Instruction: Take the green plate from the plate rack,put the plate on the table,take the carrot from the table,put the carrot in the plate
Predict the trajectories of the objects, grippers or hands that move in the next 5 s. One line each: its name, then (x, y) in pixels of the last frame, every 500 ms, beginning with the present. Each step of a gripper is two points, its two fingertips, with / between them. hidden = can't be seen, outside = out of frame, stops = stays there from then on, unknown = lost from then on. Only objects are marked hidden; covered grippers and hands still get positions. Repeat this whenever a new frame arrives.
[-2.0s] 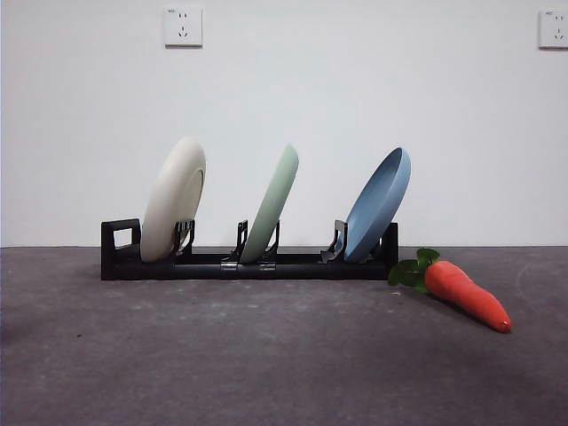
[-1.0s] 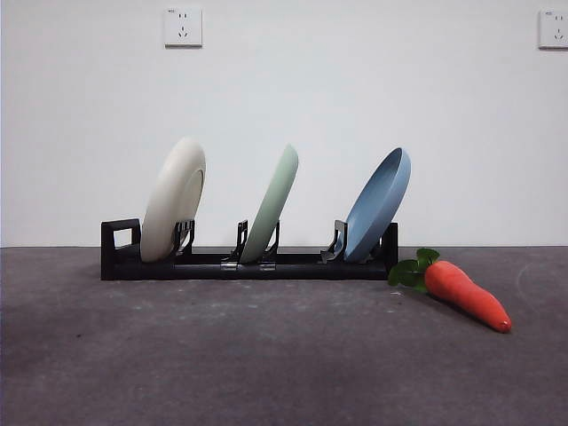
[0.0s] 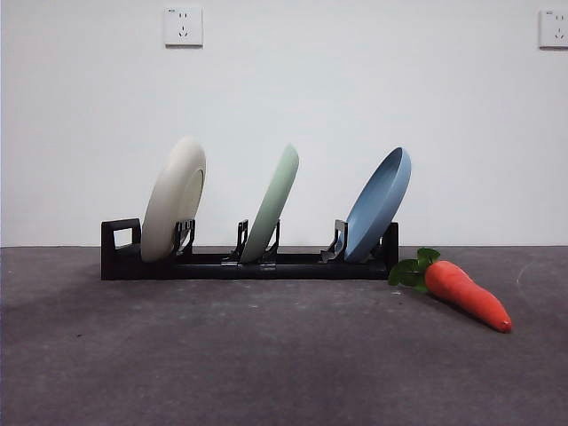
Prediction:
green plate: (270, 203) (270, 203) (270, 203) (271, 202) (272, 165) (262, 70) (239, 141) (252, 299) (252, 306) stops
left gripper: outside (260, 74)/(314, 49) (275, 171)/(327, 165) (286, 174)/(303, 176) (285, 131)/(296, 133) (278, 28)/(288, 31) (260, 129)/(266, 136) (250, 303)/(254, 318) (250, 297)/(273, 330) (306, 20)/(375, 10) outside
right gripper: outside outside outside outside outside outside outside outside outside (447, 140)/(519, 172) (410, 261)/(481, 270)

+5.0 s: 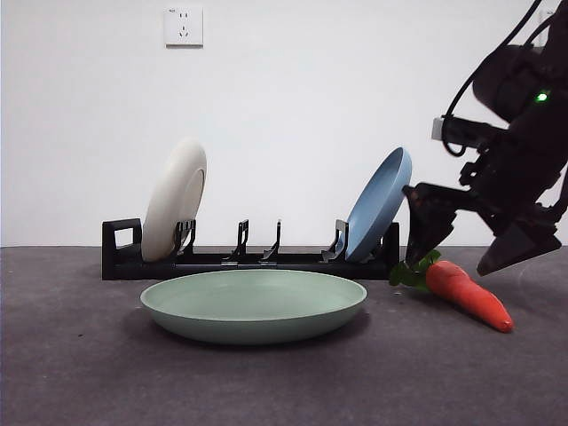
orange carrot with green leaves: (452, 289) (460, 289) (442, 255) (282, 220) (263, 288) (257, 288) stops
right gripper: (408, 266)/(479, 274) (430, 285)/(465, 277) (413, 249)/(449, 242) (261, 213)/(300, 212) (241, 282)/(285, 280) (276, 119)/(352, 155) (556, 59)/(565, 65) (527, 15)/(534, 28) stops

